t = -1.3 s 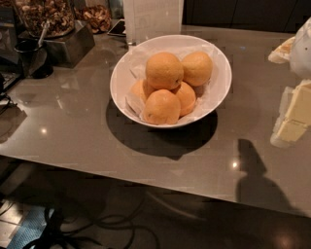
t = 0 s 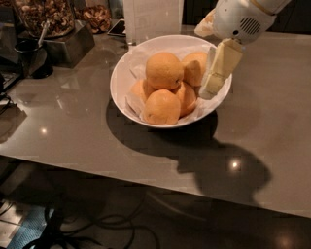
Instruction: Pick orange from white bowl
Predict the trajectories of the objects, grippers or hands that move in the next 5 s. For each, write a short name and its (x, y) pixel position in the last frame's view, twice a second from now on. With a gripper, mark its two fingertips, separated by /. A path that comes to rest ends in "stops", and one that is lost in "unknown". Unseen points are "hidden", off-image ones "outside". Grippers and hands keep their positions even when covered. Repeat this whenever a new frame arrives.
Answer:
orange: (164, 71) (164, 71) (164, 71) (164, 71) (164, 71) (164, 71) (164, 71) (164, 71) (164, 71) (171, 67) (177, 63)
robot gripper: (205, 96)/(196, 32) (205, 96)/(197, 32) (190, 90)/(180, 31) (176, 86)/(165, 32) (175, 86)/(167, 32) (167, 84)/(162, 46) (165, 88)/(159, 51) (164, 90)/(159, 54) (163, 90)/(158, 54) (168, 85)/(167, 50) (173, 80)/(176, 45)

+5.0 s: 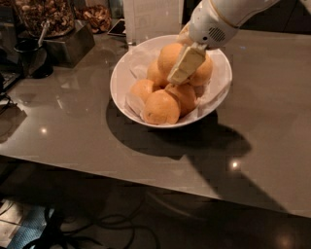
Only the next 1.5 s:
orange: (177, 63) (180, 61) (192, 64) (205, 67)
robot gripper: (173, 80)/(176, 45) (175, 80)/(177, 41) (187, 85)/(189, 43) (199, 90)/(200, 46)

